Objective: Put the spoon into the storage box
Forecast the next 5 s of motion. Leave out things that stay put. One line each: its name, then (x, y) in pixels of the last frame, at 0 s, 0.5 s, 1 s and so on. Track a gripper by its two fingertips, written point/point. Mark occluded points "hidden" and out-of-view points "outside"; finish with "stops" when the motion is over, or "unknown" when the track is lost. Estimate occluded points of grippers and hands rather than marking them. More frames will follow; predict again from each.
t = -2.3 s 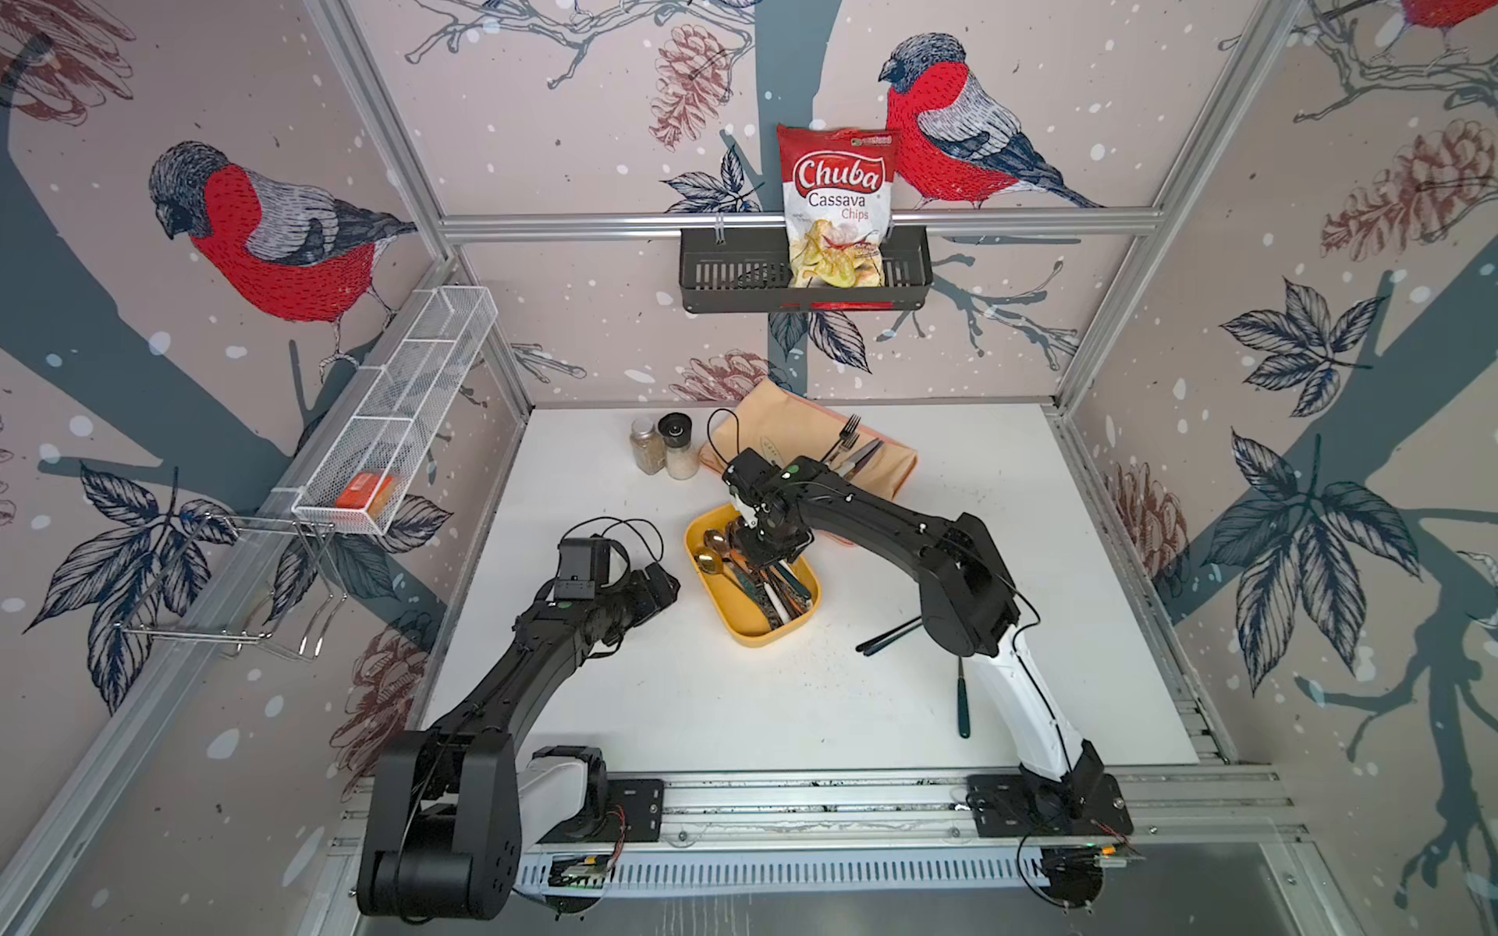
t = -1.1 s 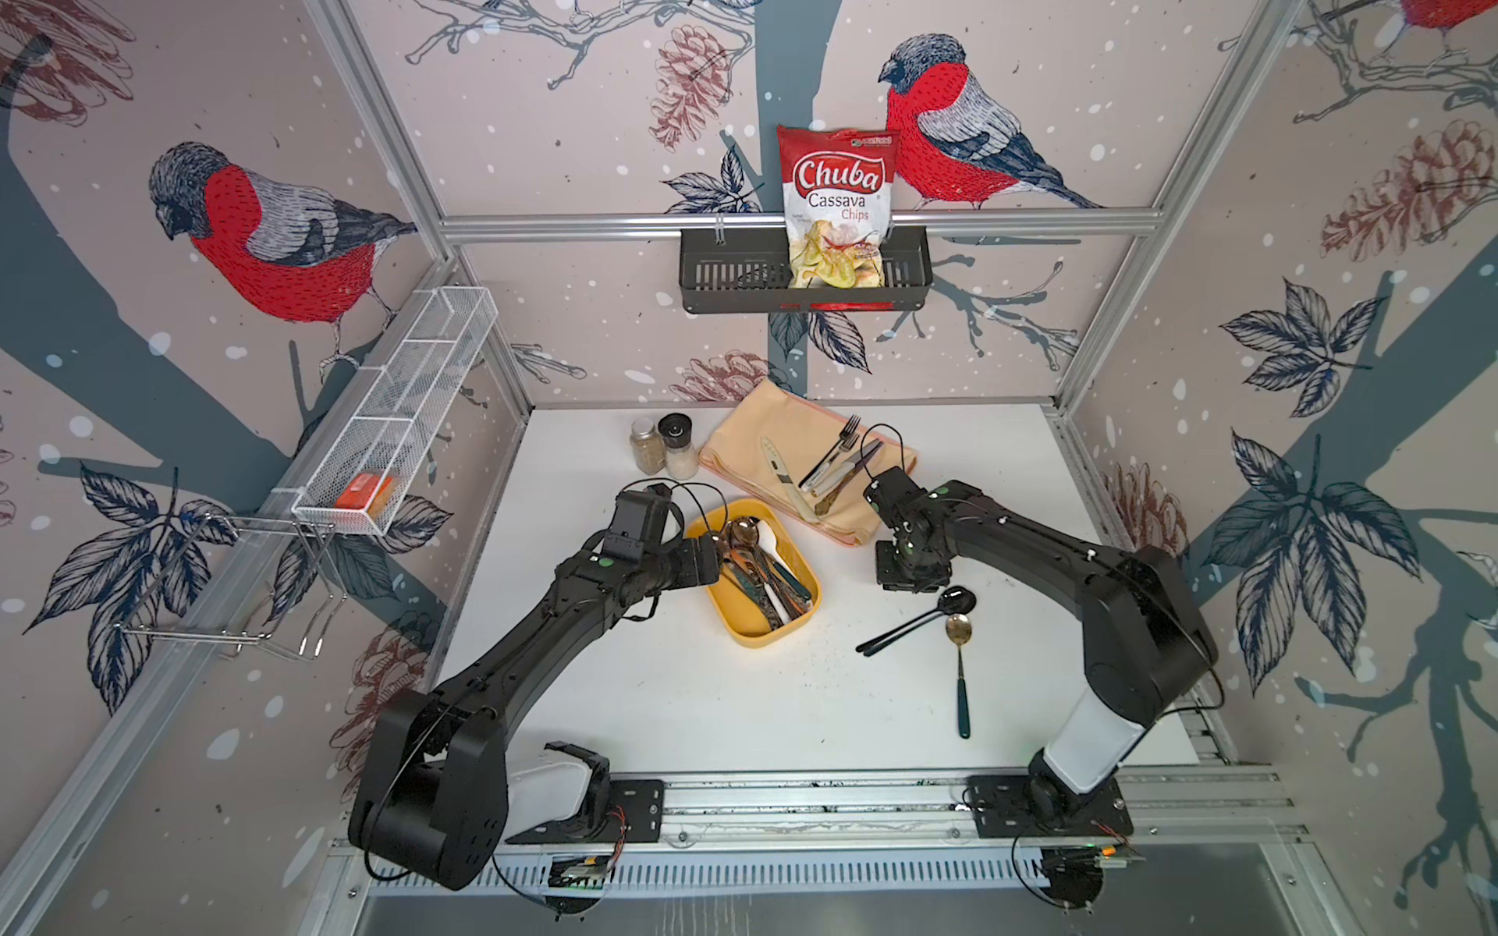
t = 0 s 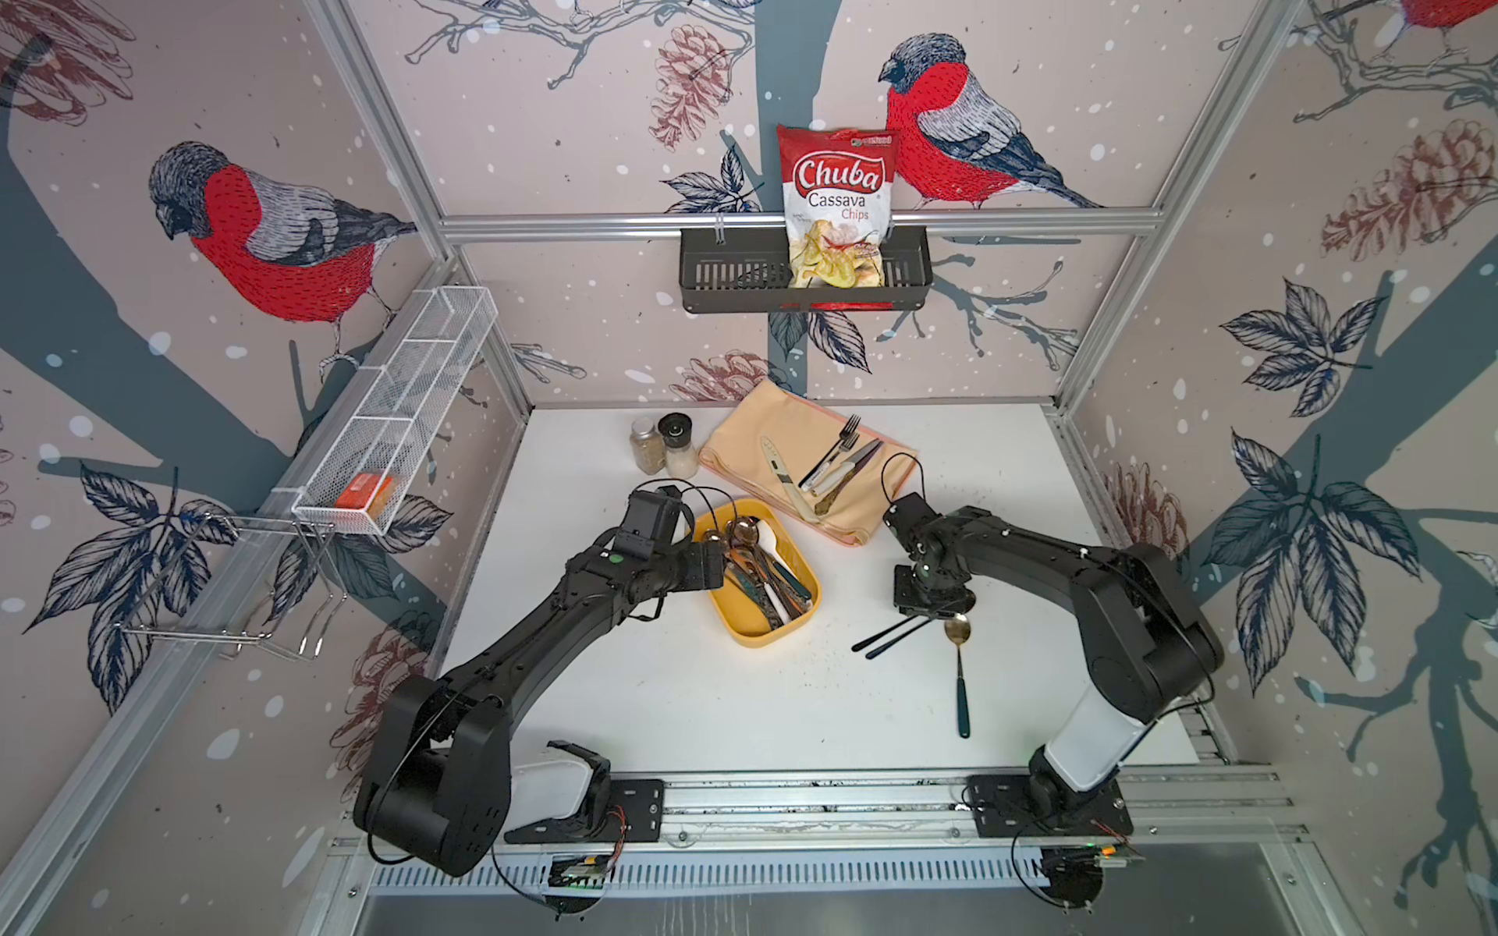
black spoon: (908, 620) (899, 618) (896, 617) (899, 622) (895, 624) (872, 594) (823, 546) (781, 537) (767, 561) stops
robot's left gripper: (677, 565)/(725, 561) (676, 566)/(724, 561) (674, 566)/(722, 561) (673, 566)/(722, 562) (672, 567)/(721, 562) (655, 575)/(702, 562) (635, 613)/(676, 587) (639, 623)/(677, 593) (642, 624)/(679, 593) (643, 620)/(679, 590) (648, 591)/(689, 569)
robot's right gripper: (908, 612)/(928, 614) (902, 607)/(922, 609) (902, 609)/(913, 610) (898, 608)/(902, 608) (895, 606)/(897, 606) (876, 581)/(878, 581) (817, 516)/(819, 516) (770, 507)/(772, 507) (760, 541)/(761, 540) (751, 557)/(756, 555) (761, 537)/(775, 532)

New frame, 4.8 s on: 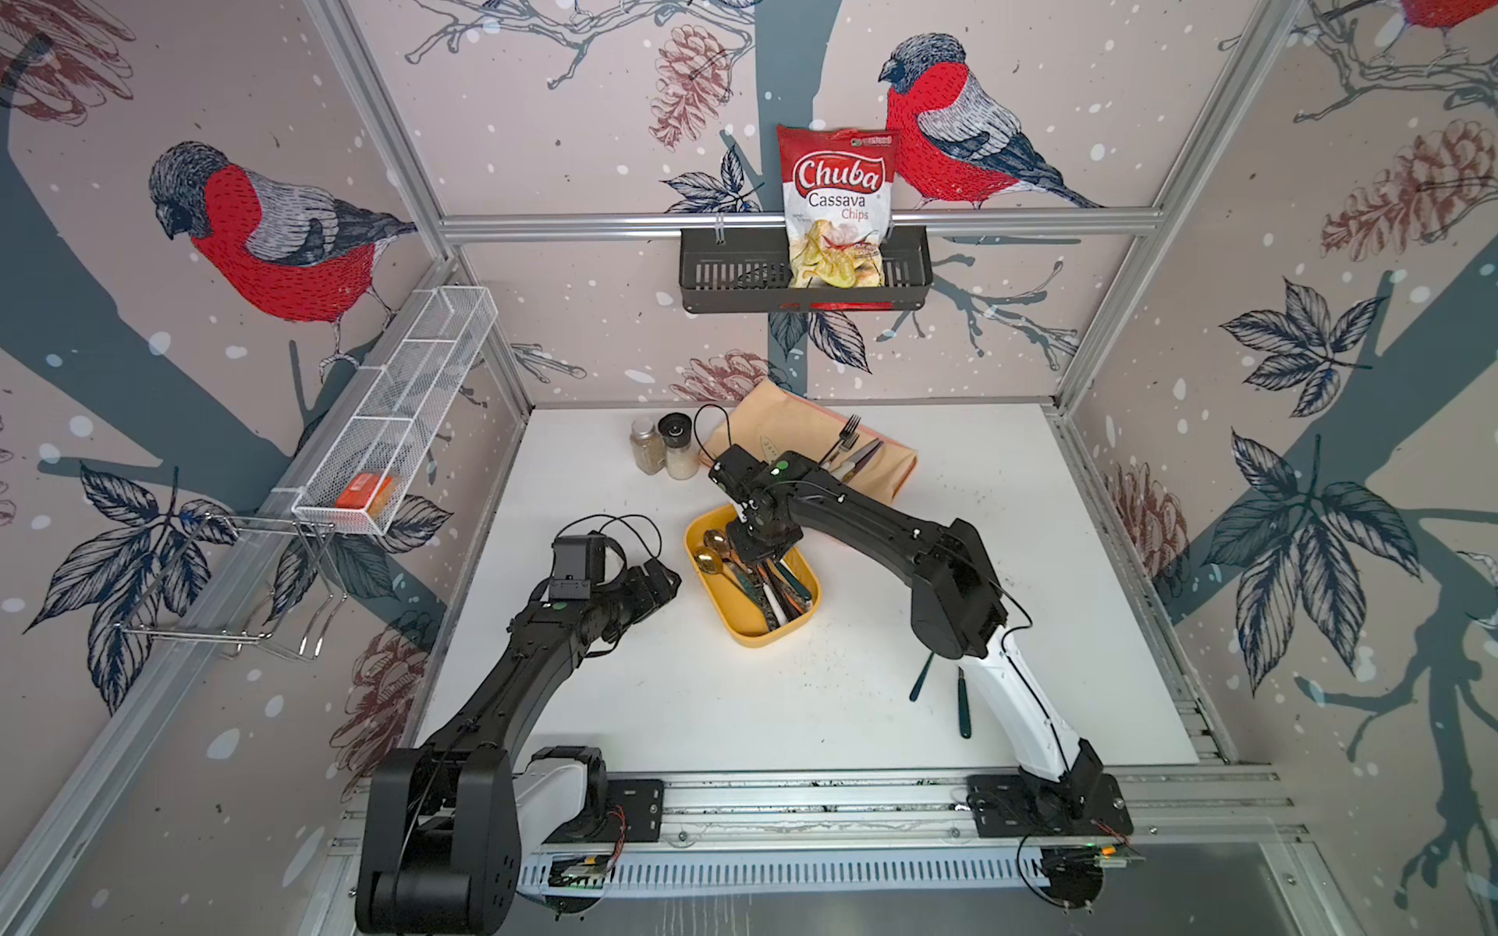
gold spoon with green handle: (962, 674) (962, 674) (962, 674) (962, 674) (962, 674) (960, 670) (956, 664) (949, 648) (913, 594) (826, 540) (776, 549)
robot's left gripper: (641, 606)/(678, 578) (669, 569)/(714, 556) (693, 555)/(742, 552) (694, 556)/(742, 554) (697, 552)/(746, 550) (698, 550)/(747, 548) (697, 549)/(746, 547) (688, 545)/(738, 542) (657, 575)/(702, 556) (650, 610)/(690, 583) (646, 609)/(686, 581)
robot's right gripper: (749, 555)/(761, 550) (837, 538)/(852, 537) (917, 617)/(934, 620) (941, 654)/(962, 660) (949, 672)/(972, 679) (953, 678)/(965, 683) (955, 678)/(959, 680) (950, 654)/(954, 655) (909, 588)/(913, 588) (820, 527)/(823, 526) (761, 537)/(764, 536)

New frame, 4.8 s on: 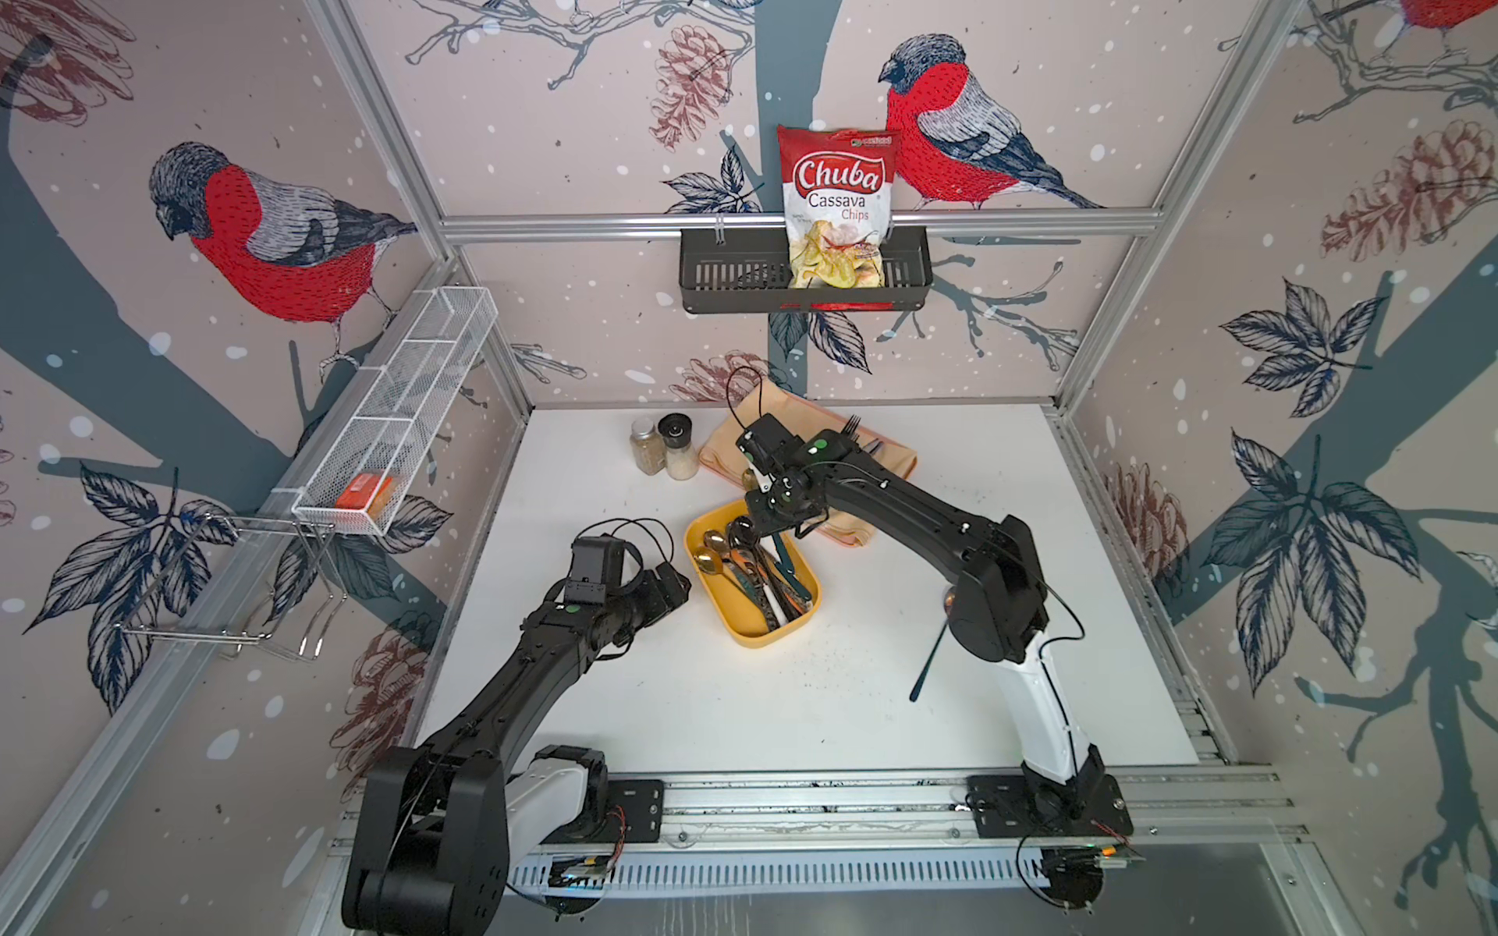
copper spoon with dark blue handle: (941, 641) (941, 641) (941, 641) (941, 641) (941, 641) (941, 641) (941, 641) (938, 641) (932, 617) (875, 559) (793, 532)
gold spoon with green handle: (777, 538) (775, 566) stops
robot's left gripper: (648, 610)/(688, 583) (646, 607)/(686, 579) (645, 601)/(686, 574) (650, 568)/(696, 551) (681, 546)/(732, 545) (686, 544)/(738, 547) (686, 545)/(738, 548) (683, 548)/(736, 551) (671, 555)/(725, 553) (631, 594)/(679, 571) (640, 623)/(678, 591)
robot's right gripper: (767, 521)/(770, 520) (764, 561)/(766, 559) (762, 570)/(768, 568) (766, 548)/(783, 543) (911, 582)/(932, 587) (933, 616)/(953, 623) (936, 624)/(956, 632) (939, 625)/(944, 627) (941, 612)/(943, 613) (881, 524)/(883, 524) (773, 491)/(775, 491)

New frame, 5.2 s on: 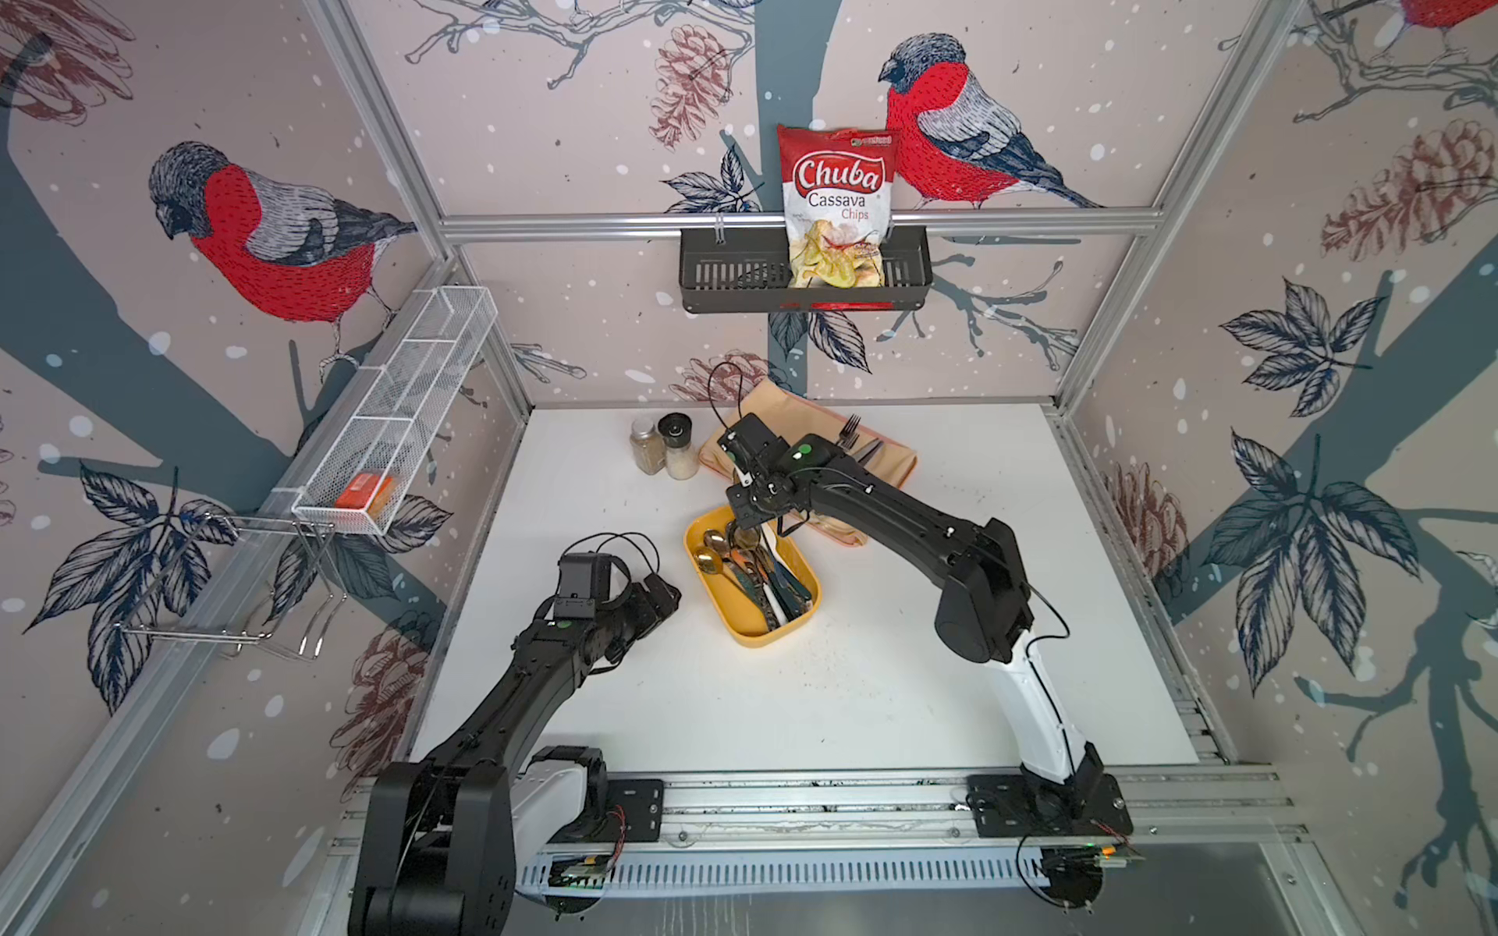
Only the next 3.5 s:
copper spoon with dark blue handle: (765, 541) (758, 573) stops
robot's left gripper: (641, 627)/(678, 593) (638, 616)/(677, 585) (634, 611)/(674, 582) (621, 576)/(667, 554) (596, 553)/(653, 547) (558, 549)/(615, 536) (564, 533)/(619, 522) unknown
robot's right gripper: (750, 506)/(751, 505) (743, 552)/(745, 551) (741, 563)/(745, 561) (751, 528)/(768, 521) (946, 513)/(1006, 513) (999, 538)/(1056, 552) (991, 519)/(1048, 529) unknown

